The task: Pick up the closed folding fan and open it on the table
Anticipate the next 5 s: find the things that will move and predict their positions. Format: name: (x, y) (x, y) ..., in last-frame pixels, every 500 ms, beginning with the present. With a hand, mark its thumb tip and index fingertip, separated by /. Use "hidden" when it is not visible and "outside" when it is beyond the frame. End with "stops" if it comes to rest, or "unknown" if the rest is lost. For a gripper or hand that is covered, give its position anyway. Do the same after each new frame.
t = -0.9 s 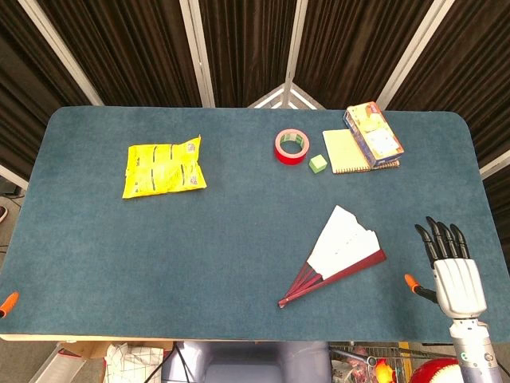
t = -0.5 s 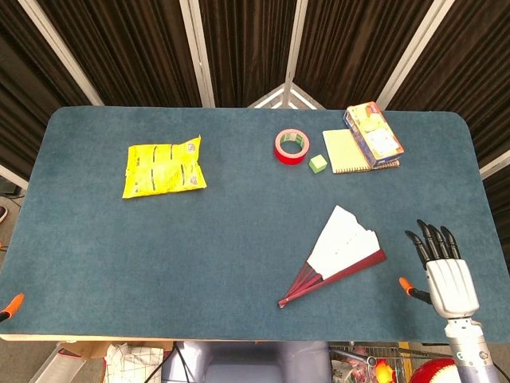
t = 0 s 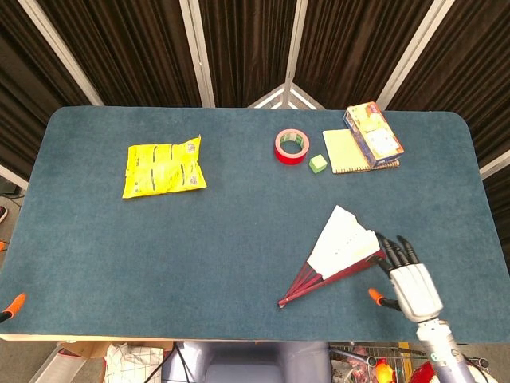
white folding fan with dark red ribs: (339, 253) (339, 253) (339, 253) (339, 251) (339, 251) (339, 249) (342, 245) (347, 239) (335, 239) (295, 235) (245, 235)
left robot hand: (24, 294)/(3, 243) (24, 294)/(3, 243) (24, 294)/(2, 242) (25, 294)/(6, 243) (27, 294)/(8, 243) (29, 295)/(9, 244) (29, 296)/(10, 245) (30, 295)/(12, 244) (34, 291)/(19, 240) (61, 275)/(53, 226) (87, 268)/(81, 219)
right robot hand: (370, 290)/(368, 260) (334, 296)/(329, 272) (333, 283)/(331, 262) (335, 278)/(334, 261) (337, 277)/(337, 266) (337, 272)/(337, 263) (340, 265)/(340, 257) (335, 259)/(336, 251) (327, 250)/(327, 242) (291, 241)/(289, 233) (245, 236)/(244, 229)

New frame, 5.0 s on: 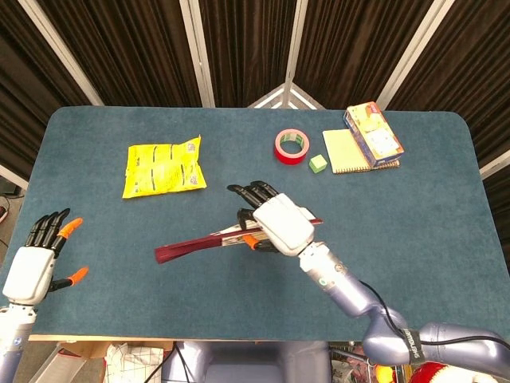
white folding fan with dark red ribs: (245, 235) (205, 251) (196, 260) (192, 264) (196, 258) (204, 238) (229, 205) (243, 199) (242, 207) (264, 226) (272, 233)
left robot hand: (87, 268)/(81, 219) (120, 277)/(127, 224) (161, 276)/(165, 229) (189, 274)/(189, 236) (188, 265)/(190, 241) (171, 248)/(176, 235) (140, 218)/(144, 207) (131, 211)/(135, 202) (137, 212)/(143, 200) (139, 212)/(146, 199) (136, 218)/(143, 203)
right robot hand: (245, 236)/(244, 229) (210, 253)/(209, 245) (201, 262)/(200, 254) (198, 267)/(196, 258) (205, 260)/(204, 252) (229, 240)/(229, 232) (275, 208)/(276, 199) (308, 203)/(308, 195) (311, 215)/(311, 208) (327, 228)/(313, 195) (351, 222)/(335, 175)

